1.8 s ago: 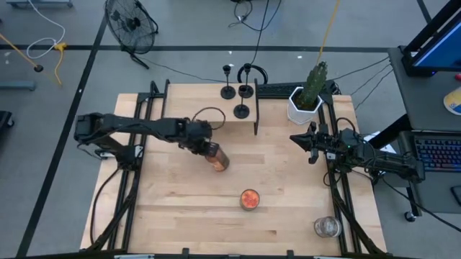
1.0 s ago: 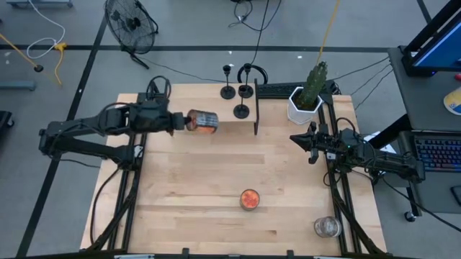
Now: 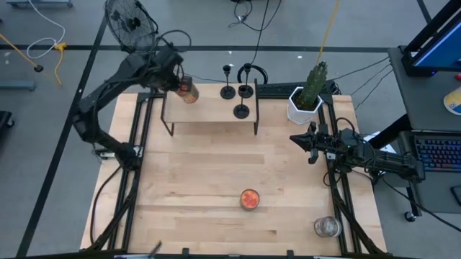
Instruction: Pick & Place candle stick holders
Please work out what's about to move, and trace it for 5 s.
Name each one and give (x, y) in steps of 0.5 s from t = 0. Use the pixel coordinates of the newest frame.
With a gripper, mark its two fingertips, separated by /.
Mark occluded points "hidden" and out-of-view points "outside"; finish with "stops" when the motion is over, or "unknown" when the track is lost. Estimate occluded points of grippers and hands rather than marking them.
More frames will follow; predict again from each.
robot's left gripper: (176, 86)/(176, 86) (171, 82)/(171, 82) (172, 83)/(172, 83) (171, 83)/(171, 83) (170, 82)/(172, 82) (167, 80)/(171, 80) (178, 90)/(182, 91) (203, 125)/(206, 128) (221, 162)/(223, 166) (238, 179)/(239, 183) (241, 186)/(243, 189)

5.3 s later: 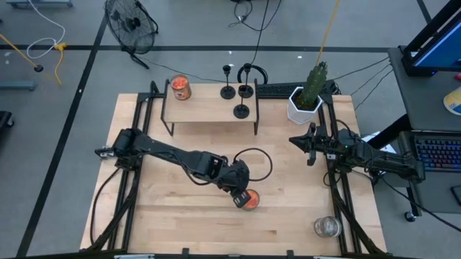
orange candle in brown glass jar: (250, 199) (250, 199) (250, 199) (250, 199) (250, 199) (254, 199) (250, 201) (241, 173) (227, 131) (214, 106) (203, 86)
robot's left gripper: (242, 187)/(244, 190) (242, 179)/(248, 186) (241, 179)/(249, 188) (242, 183)/(250, 192) (240, 186)/(248, 194) (246, 190)/(248, 192) (247, 192)/(247, 192) (237, 167)/(237, 167) (216, 122)/(216, 122) (204, 99)/(204, 99) (194, 81)/(194, 81)

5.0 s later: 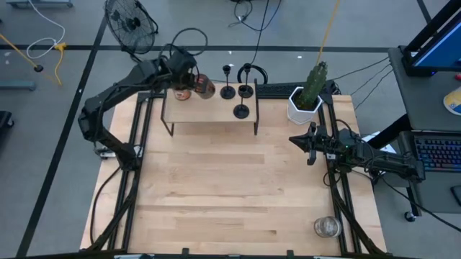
robot's left gripper: (194, 81)/(194, 81) (196, 78)/(196, 78) (193, 79)/(193, 79) (194, 80)/(194, 80) (195, 82)/(195, 82) (193, 82)/(193, 82) (192, 81)/(193, 82) (191, 80)/(195, 81) (193, 67)/(197, 69) (210, 94)/(213, 97) (225, 125)/(228, 129)

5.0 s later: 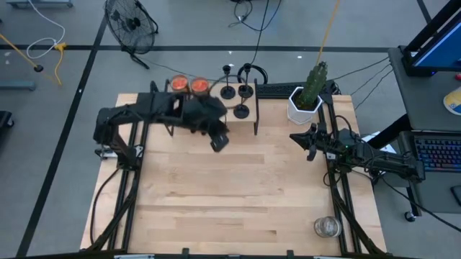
robot's left gripper: (225, 125)/(228, 129) (224, 142)/(226, 147) (220, 155)/(222, 160) (237, 167)/(238, 172) (216, 161)/(217, 165) (190, 164)/(190, 168) (183, 171)/(183, 175) (181, 170)/(180, 174) stops
robot's right gripper: (290, 135)/(290, 135) (294, 149)/(294, 149) (298, 157)/(298, 157) (300, 158)/(300, 158) (299, 158)/(299, 158) (305, 169)/(305, 169) (317, 191)/(317, 191) (324, 193)/(324, 193) (325, 193)/(325, 193) (328, 195)/(328, 195) (330, 200)/(330, 200)

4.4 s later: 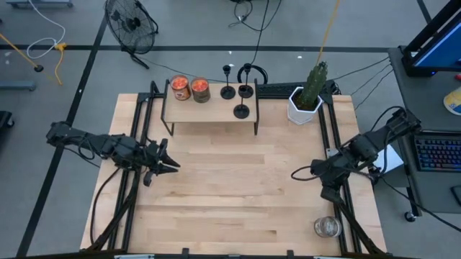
robot's right gripper: (326, 194)/(326, 194) (331, 199)/(331, 199) (329, 201)/(329, 201) (330, 199)/(330, 199) (329, 201)/(330, 195) (329, 213)/(330, 203) (331, 220)/(331, 208) (329, 222)/(330, 209) (327, 221)/(327, 208) (327, 225)/(327, 214) (327, 222)/(327, 220)

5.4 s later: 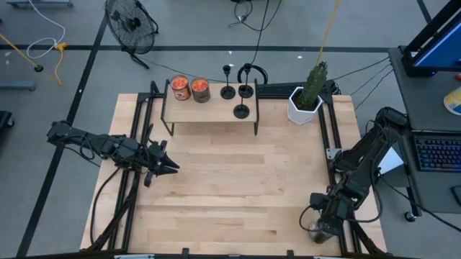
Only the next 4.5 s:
clear glass candle jar: (321, 231) (300, 223) (275, 206) (260, 193) (245, 178) (234, 159) (227, 142) (222, 143) (220, 151) (221, 154)
robot's left gripper: (180, 168)/(179, 172) (180, 168)/(179, 171) (183, 158)/(182, 162) (189, 154)/(188, 158) (200, 156)/(199, 160) (205, 156)/(205, 160) (203, 154)/(204, 158) (202, 146)/(203, 150) (206, 155)/(207, 159) (208, 153)/(210, 157)
robot's right gripper: (327, 221)/(327, 221) (306, 214)/(306, 214) (282, 197)/(282, 197) (262, 184)/(262, 184) (251, 166)/(251, 166) (241, 150)/(241, 150) (231, 126)/(231, 126) (224, 125)/(224, 125) (225, 140)/(225, 140) (224, 144)/(224, 143)

